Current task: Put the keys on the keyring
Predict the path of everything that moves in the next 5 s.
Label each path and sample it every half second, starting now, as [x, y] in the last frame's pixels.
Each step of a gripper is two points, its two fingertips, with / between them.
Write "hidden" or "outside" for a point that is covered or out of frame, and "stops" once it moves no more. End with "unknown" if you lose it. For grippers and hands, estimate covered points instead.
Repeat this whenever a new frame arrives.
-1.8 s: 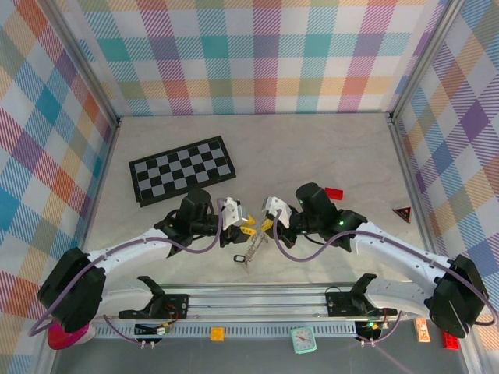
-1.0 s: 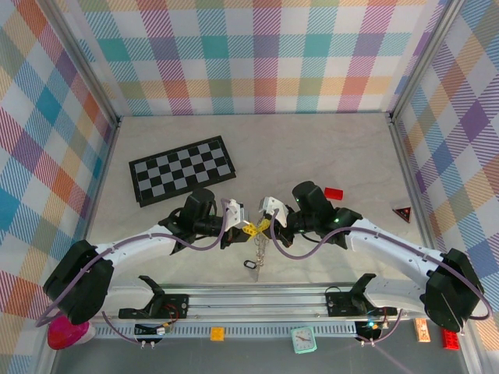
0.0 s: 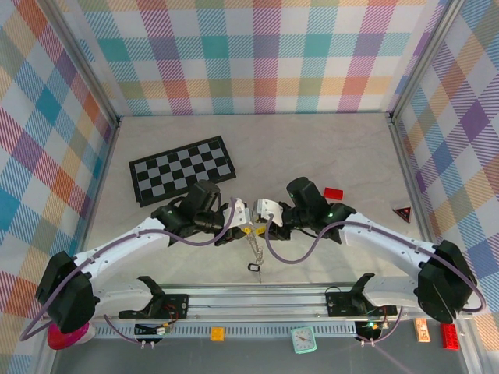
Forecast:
key with black tag: [255, 270] [251, 270] [257, 270] [259, 268] [261, 263] [265, 264] [261, 265] [260, 266] [260, 269] stops
robot's left gripper: [250, 231]/[250, 231] [249, 230]/[249, 230] [243, 212]/[245, 221] [249, 221]/[251, 228] [254, 223]/[255, 230] [255, 223]/[256, 227] [254, 224]/[254, 224] [256, 233]/[256, 233] [254, 235]/[254, 235] [254, 235]/[254, 235] [254, 227]/[255, 232]
robot's right gripper: [255, 232]/[256, 222] [252, 230]/[252, 229] [258, 232]/[258, 232] [258, 228]/[258, 227] [257, 225]/[257, 224] [256, 224]/[256, 223] [260, 228]/[261, 219] [264, 230]/[264, 222] [261, 237]/[261, 228] [258, 236]/[258, 231] [258, 234]/[258, 233]

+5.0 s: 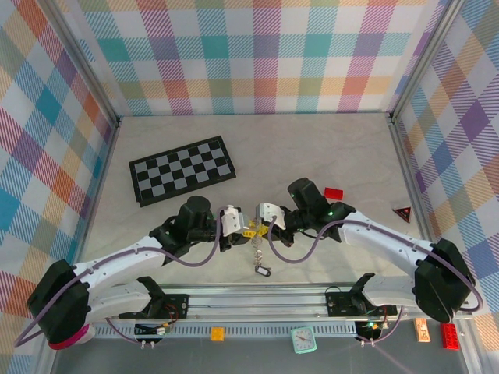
large metal keyring: [257, 235] [258, 236] [259, 238] [254, 237] [253, 237] [254, 237] [255, 238] [246, 225] [214, 202] [170, 188] [159, 187]
key with black tag: [263, 271] [264, 273] [271, 271] [267, 269] [266, 270] [266, 271] [267, 270] [255, 247] [228, 215] [185, 199] [176, 195]
robot's left gripper: [254, 227]/[255, 232] [253, 226]/[254, 233] [256, 232]/[256, 233] [254, 233]/[254, 233] [255, 233]/[255, 234] [255, 232]/[256, 235] [254, 233]/[254, 233] [243, 218]/[243, 218] [206, 191]/[206, 191] [152, 179]/[152, 179] [138, 182]/[138, 182]
robot's right gripper: [258, 234]/[258, 233] [259, 233]/[259, 233] [258, 234]/[258, 233] [262, 236]/[263, 228] [258, 233]/[258, 232] [258, 234]/[258, 233] [257, 234]/[257, 232] [265, 216]/[270, 206] [245, 215]/[251, 208] [210, 224]/[216, 217] [197, 222]/[203, 216]

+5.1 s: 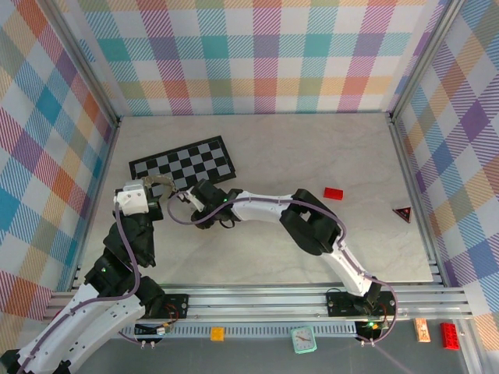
large metal keyring: [158, 187] [171, 190] [210, 192] [224, 201] [238, 214] [242, 219] [241, 226] [242, 235] stops
key with black tag: [176, 195] [184, 202] [230, 202] [240, 214] [246, 230] [257, 241] [257, 247] [259, 255] stops
key with green tag: hidden hidden [253, 234] [264, 237] [271, 238] stops
robot's left gripper: [138, 183]/[138, 183] [158, 180]/[158, 180] [197, 183]/[197, 183] [215, 190]/[215, 190] [230, 201]/[230, 201] [236, 207]/[236, 207] [234, 217]/[234, 217] [238, 223]/[238, 223] stops
robot's right gripper: [197, 220]/[203, 214] [223, 222]/[224, 221] [264, 239]/[265, 239] [274, 239]/[275, 239] [279, 240]/[281, 240] [274, 236]/[285, 233] [286, 229]/[299, 224] [279, 236]/[291, 232] [277, 240]/[286, 237] [277, 239]/[282, 237] [278, 239]/[280, 238]

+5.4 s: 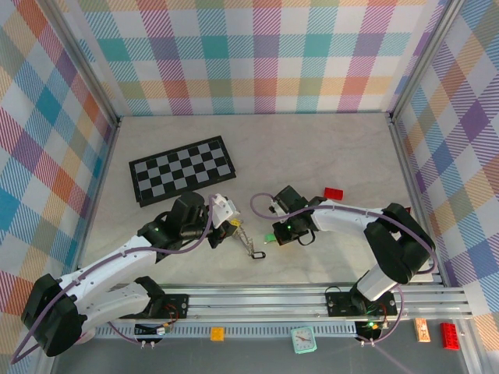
key with green tag: [271, 238] [271, 238] [271, 238] [271, 238] [271, 238] [271, 238] hidden [271, 224] [259, 229] [254, 228] [250, 226]
robot's right gripper: [279, 238]/[279, 238] [278, 239]/[280, 237] [278, 238]/[280, 237] [278, 238]/[281, 237] [278, 238]/[281, 237] [280, 237]/[280, 237] [280, 234]/[280, 234] [274, 220]/[275, 220] [261, 225]/[261, 224] [252, 222]/[253, 222] [249, 220]/[250, 220]

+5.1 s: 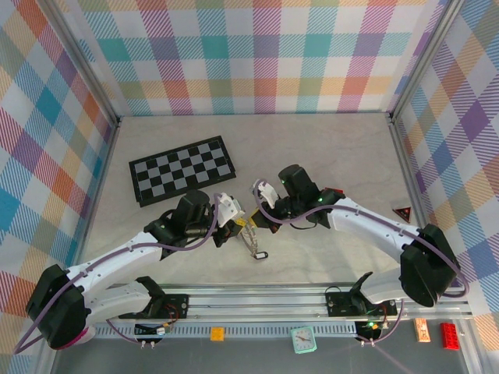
large metal keyring: [247, 234] [247, 233] [248, 233] [253, 236] [257, 238] stops
key with black tag: [260, 256] [261, 255] [263, 255] [267, 256] [271, 257] [265, 259] [259, 260] [255, 261] [261, 261] [271, 263] [264, 261]
key with green tag: [249, 226] [249, 226] [249, 227] [253, 228] [256, 230] [258, 230] [260, 231] [261, 231] hidden [258, 232] [258, 232]
robot's left gripper: [245, 224]/[245, 224] [244, 224]/[244, 224] [246, 222]/[246, 222] [253, 223]/[253, 223] [254, 226]/[254, 226] [255, 230]/[255, 230] [254, 224]/[255, 230] [253, 220]/[254, 227] [255, 224]/[255, 224] stops
robot's right gripper: [249, 220]/[250, 220] [251, 221]/[252, 220] [256, 222]/[262, 213] [257, 230]/[258, 220] [261, 228]/[262, 220] [259, 231]/[260, 225] [259, 229]/[259, 229] [260, 224]/[260, 223] [257, 225]/[258, 222] [261, 227]/[262, 219] [259, 225]/[259, 224]

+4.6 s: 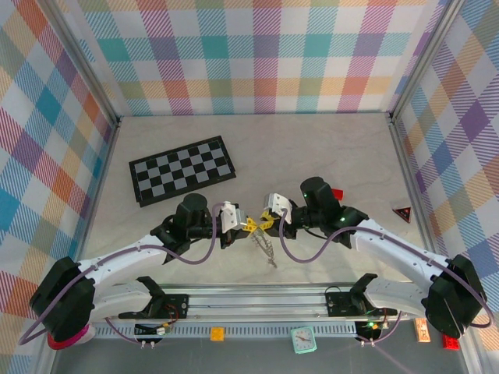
key with black tag: [273, 263] [261, 261] [248, 263] [258, 266] [264, 265] [261, 266] [260, 268] [259, 268] [258, 266] stops

